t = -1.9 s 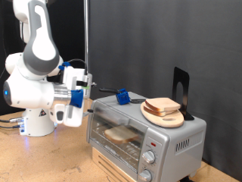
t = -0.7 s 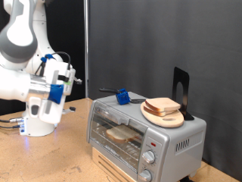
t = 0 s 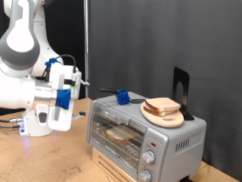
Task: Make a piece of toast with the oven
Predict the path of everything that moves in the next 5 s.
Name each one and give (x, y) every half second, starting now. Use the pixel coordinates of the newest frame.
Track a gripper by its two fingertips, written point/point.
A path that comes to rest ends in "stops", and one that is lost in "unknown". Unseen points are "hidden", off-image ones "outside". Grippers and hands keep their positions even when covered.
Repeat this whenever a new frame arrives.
gripper: (85, 111)/(88, 90) (92, 127)/(96, 106) (95, 124)/(97, 102) (102, 142)/(105, 119) (110, 165)/(114, 140) (112, 173)/(116, 149) outside/(115, 158) outside/(117, 169) outside/(118, 170) outside/(127, 172) outside/(134, 170)

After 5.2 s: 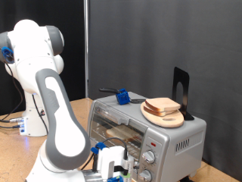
gripper: outside/(137, 170) outside/(145, 168) outside/(147, 168) (146, 180)/(147, 174) (146, 180)/(147, 174) (146, 180)/(147, 174) (145, 180)/(147, 175) (143, 179)/(146, 174) (142, 178)/(145, 173) outside/(145, 169) (131, 174)/(136, 155)

